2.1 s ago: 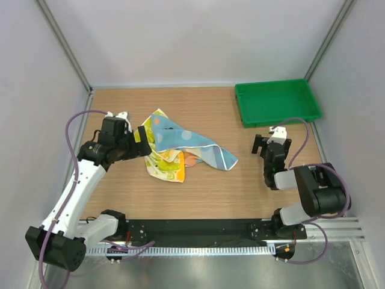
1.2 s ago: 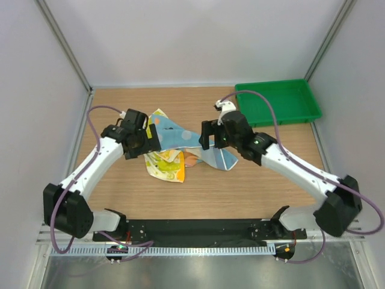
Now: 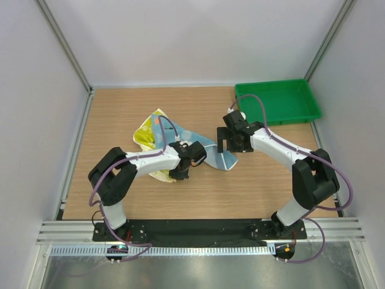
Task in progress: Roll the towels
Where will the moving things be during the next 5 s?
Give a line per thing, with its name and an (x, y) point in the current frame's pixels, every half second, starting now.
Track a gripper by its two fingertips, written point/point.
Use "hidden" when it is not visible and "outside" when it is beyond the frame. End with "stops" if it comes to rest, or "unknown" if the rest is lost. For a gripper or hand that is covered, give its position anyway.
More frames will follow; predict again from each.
blue polka-dot towel: (190, 144) (189, 144) (188, 144) (186, 144) (186, 144) (187, 144) (187, 144) (186, 145) (181, 147) (178, 149) (178, 149)
yellow patterned towel: (158, 148) (156, 143) (153, 140) (141, 132) (126, 124) (125, 131) (122, 130) (121, 130) (112, 128) (101, 128) (98, 131)
robot's left gripper: (176, 178)/(176, 178) (170, 165)/(171, 165) (165, 165)/(165, 165) (120, 134)/(120, 134) (69, 115)/(90, 103) (133, 147)/(153, 141) (130, 143)/(149, 137) (139, 146)/(142, 145) (106, 130)/(107, 130) (74, 133)/(81, 125) (114, 142)/(129, 133)
robot's right gripper: (222, 151)/(242, 151) (218, 161)/(235, 162) (214, 168)/(223, 168) (217, 166)/(217, 166) (218, 166)/(218, 166) (220, 168)/(224, 167) (223, 168)/(230, 167) (223, 168)/(230, 168) (226, 170)/(233, 169) (229, 170)/(236, 169) (230, 157)/(243, 158)

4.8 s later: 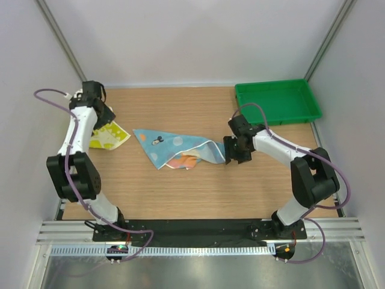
blue polka-dot towel: (178, 149) (178, 149) (178, 149) (178, 149) (179, 149) (181, 149) (183, 149) (185, 150) (189, 150) (192, 146) (181, 130)
robot's left gripper: (94, 134)/(108, 123) (143, 167)/(159, 161) (153, 170)/(166, 165) (157, 170)/(164, 167) (160, 167)/(161, 166) (160, 159)/(160, 159) (157, 157)/(157, 157) (155, 158)/(155, 158) (150, 153)/(150, 153) (138, 143)/(138, 143) (132, 117)/(132, 117)
robot's right gripper: (227, 163)/(239, 162) (236, 151)/(250, 154) (235, 155)/(249, 158) (235, 156)/(249, 159) (235, 156)/(248, 160) (233, 153)/(247, 156) (228, 152)/(239, 156) (230, 150)/(233, 151) (236, 143)/(236, 143) (249, 122)/(249, 122) (238, 106)/(238, 106)

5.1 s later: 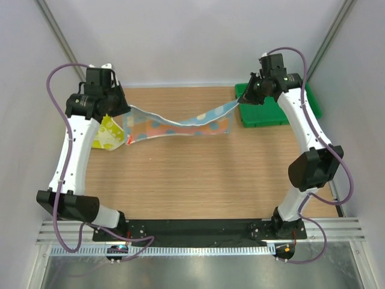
blue polka-dot towel: (178, 125) (189, 158) (192, 166) (192, 169) (192, 168) stops
robot's left gripper: (130, 109)/(130, 109) (128, 163)/(134, 161) (123, 185)/(140, 175) (135, 166)/(151, 156) (140, 157)/(154, 149) (139, 147)/(152, 141) (135, 145)/(151, 138) (127, 161)/(147, 151) (135, 172)/(152, 160) (132, 194)/(148, 180) (135, 199)/(149, 188)
robot's right gripper: (239, 102)/(239, 102) (246, 155)/(258, 161) (246, 151)/(263, 162) (229, 141)/(237, 144) (225, 142)/(230, 144) (229, 141)/(235, 144) (223, 128)/(233, 131) (230, 142)/(247, 148) (226, 142)/(244, 145) (234, 144)/(253, 148) (232, 147)/(252, 151)

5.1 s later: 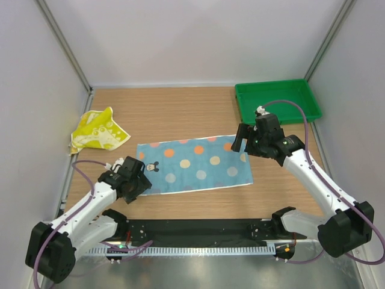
robot's left gripper: (136, 197)/(149, 187) (137, 195)/(146, 189) (139, 192)/(141, 190) (139, 184)/(139, 184) (139, 180)/(139, 180) (139, 181)/(139, 181) (138, 180)/(138, 180) (136, 179)/(136, 179) (133, 175)/(133, 175) (134, 166)/(134, 166) (133, 162)/(134, 162)
robot's right gripper: (232, 148)/(252, 152) (232, 149)/(251, 152) (234, 150)/(252, 155) (242, 164)/(260, 172) (245, 182)/(258, 189) (247, 183)/(253, 186) (249, 183)/(249, 183) (253, 182)/(253, 183) (254, 178)/(255, 179) (246, 159)/(246, 159) (244, 153)/(244, 153)

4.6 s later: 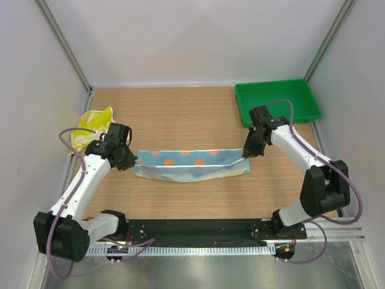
robot's left gripper: (132, 165)/(132, 165) (134, 160)/(134, 160) (136, 157)/(136, 157) (125, 151)/(139, 142) (133, 170)/(145, 162) (138, 174)/(149, 167) stops
robot's right gripper: (245, 156)/(245, 157) (244, 153)/(244, 153) (242, 151)/(245, 152) (243, 138)/(260, 144) (233, 154)/(233, 154) (244, 164)/(244, 164) (249, 165)/(249, 165) (226, 161)/(227, 161) (221, 176)/(221, 176) (236, 176)/(236, 176) (251, 178)/(251, 178)

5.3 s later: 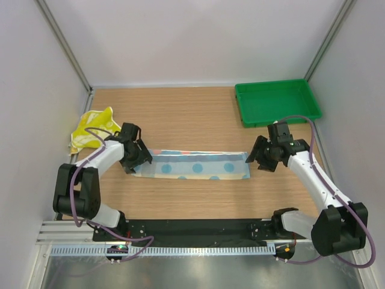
blue polka-dot towel: (191, 165) (191, 165) (191, 165) (191, 165) (195, 165) (195, 164) (185, 164) (180, 164) stops
robot's left gripper: (136, 171)/(150, 163) (120, 153)/(140, 143) (113, 156)/(134, 147) (113, 156)/(134, 147) (113, 156)/(134, 148) (114, 156)/(134, 148) (113, 156)/(134, 148) (112, 156)/(133, 148) (110, 158)/(131, 149) (125, 157)/(143, 152) (144, 161)/(159, 157)
robot's right gripper: (247, 161)/(258, 168) (245, 177)/(255, 184) (245, 175)/(253, 181) (247, 175)/(249, 176) (263, 166)/(264, 166) (231, 146)/(232, 146) (187, 145)/(188, 145) (168, 151)/(168, 151) (146, 172)/(163, 167) (168, 161)/(180, 159) (198, 174)/(202, 174)

